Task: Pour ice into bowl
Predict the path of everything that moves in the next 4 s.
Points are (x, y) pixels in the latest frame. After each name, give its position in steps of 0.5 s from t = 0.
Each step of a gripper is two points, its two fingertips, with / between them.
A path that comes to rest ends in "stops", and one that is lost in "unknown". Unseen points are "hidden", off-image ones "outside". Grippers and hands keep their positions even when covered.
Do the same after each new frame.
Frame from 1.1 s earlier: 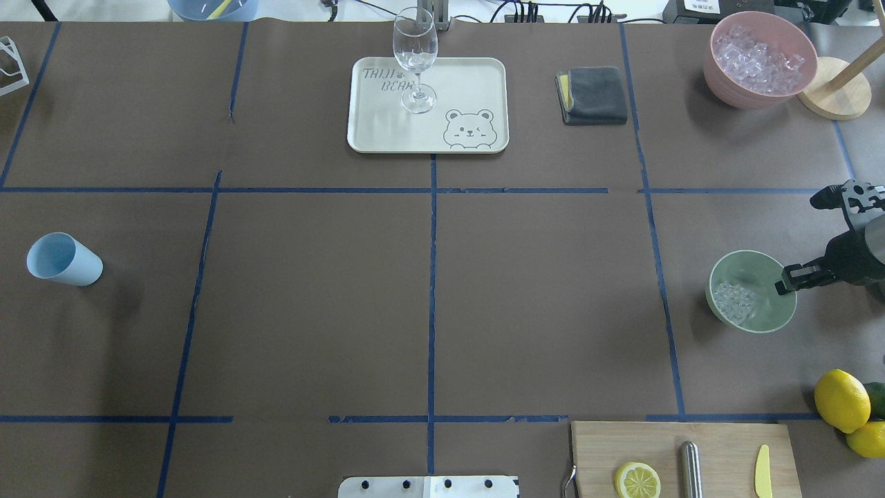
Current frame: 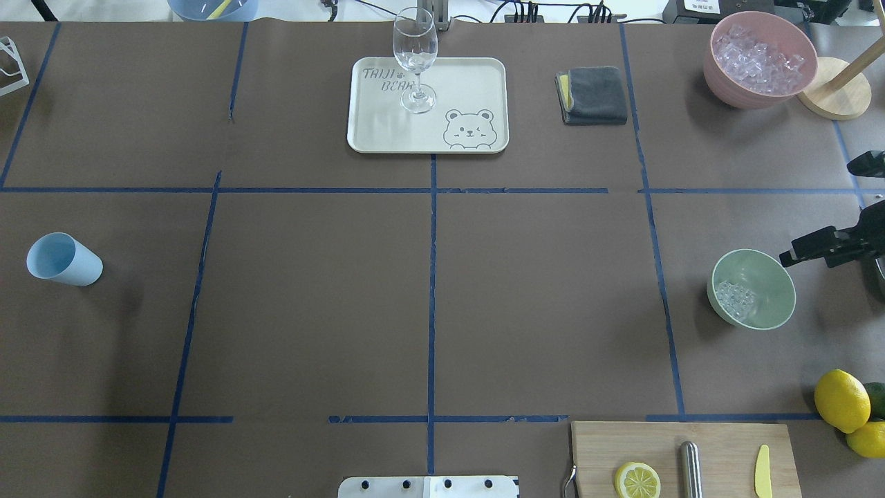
robot's right gripper: (787, 258)/(829, 259) (871, 213)/outside outside outside outside outside outside outside outside

